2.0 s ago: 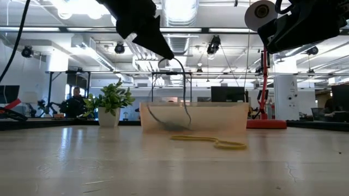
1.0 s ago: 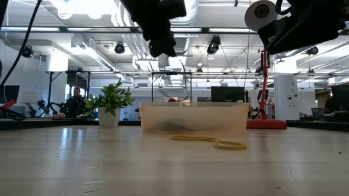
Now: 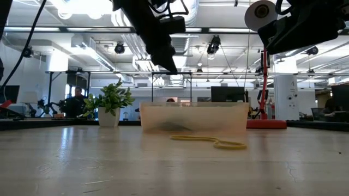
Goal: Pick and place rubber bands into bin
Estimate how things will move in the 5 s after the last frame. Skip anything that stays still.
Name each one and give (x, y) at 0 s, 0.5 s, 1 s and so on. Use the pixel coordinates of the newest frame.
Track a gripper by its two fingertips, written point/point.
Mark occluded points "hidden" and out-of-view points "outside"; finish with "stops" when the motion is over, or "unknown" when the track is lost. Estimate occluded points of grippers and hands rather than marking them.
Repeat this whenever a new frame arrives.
yellow rubber band: (210, 142) (210, 142) (210, 142) (210, 142) (210, 142) (213, 143) (224, 146) (238, 150) (241, 150) stops
robot's left gripper: (172, 67)/(173, 70) (169, 58)/(170, 60) (149, 32)/(147, 29) (131, 19)/(128, 13) (121, 15)/(116, 8) stops
robot's right gripper: (273, 51)/(269, 53) (263, 50)/(258, 51) (239, 90)/(232, 92) (195, 109)/(186, 109) (190, 127)/(181, 126) (188, 143)/(181, 140) (223, 154)/(212, 151) (251, 162)/(233, 159) (250, 166)/(233, 158) (247, 170)/(236, 162) (239, 163)/(239, 163)

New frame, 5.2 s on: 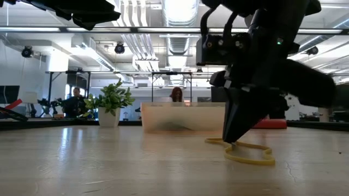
yellow rubber band: (241, 151) (241, 151) (241, 151) (243, 151) (250, 151) (258, 152) (264, 149) (274, 146) (272, 146) (272, 142) (283, 135)
robot's right gripper: (231, 146)/(231, 146) (241, 129)/(239, 129) (238, 138)/(230, 134) (233, 141)/(225, 141) (254, 146)/(240, 147) (288, 162)/(267, 159) (311, 172)/(283, 163) (314, 174)/(287, 162) (306, 170)/(292, 163) (302, 167)/(301, 167) (273, 120)/(273, 120)

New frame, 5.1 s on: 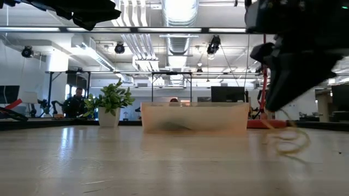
yellow rubber band: (285, 133) (248, 98) (214, 66) (213, 82) (210, 92) (206, 113) (204, 126) stops
robot's left gripper: (120, 14)/(115, 7) (120, 14)/(115, 7) (120, 14)/(115, 7) (120, 15)/(115, 9) (119, 17)/(114, 11) (120, 18)/(116, 13) (120, 9)/(114, 0) (131, 9)/(132, 7) (141, 27)/(141, 25) (110, 33)/(109, 31) (101, 45)/(101, 44)
robot's right gripper: (270, 111)/(270, 111) (242, 64)/(242, 64) (214, 35)/(214, 35) (205, 53)/(205, 53) (206, 70)/(206, 70) (199, 73)/(200, 72) (192, 71)/(192, 68) (184, 45)/(183, 46) (228, 25)/(225, 27) (261, 25)/(258, 28) (266, 34)/(262, 38)

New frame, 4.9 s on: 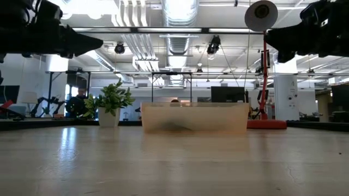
robot's left gripper: (102, 43)/(102, 42) (97, 49)/(98, 48) (92, 41)/(92, 40) (91, 44)/(88, 44) (91, 46)/(86, 45) (87, 41)/(79, 40) (86, 42)/(78, 41) (86, 46)/(79, 45) (93, 62)/(89, 60) (89, 62)/(81, 60) (84, 52)/(75, 50)
robot's right gripper: (265, 34)/(262, 38) (266, 38)/(264, 41) (272, 38)/(268, 41) (275, 47)/(270, 49) (278, 38)/(275, 40) (282, 42)/(278, 43) (283, 45)/(279, 46) stops

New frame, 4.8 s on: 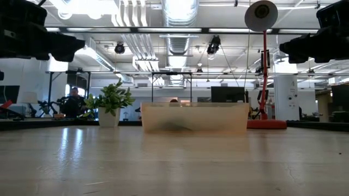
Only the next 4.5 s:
robot's left gripper: (84, 51)/(75, 49) (85, 55)/(76, 54) (85, 56)/(77, 55) stops

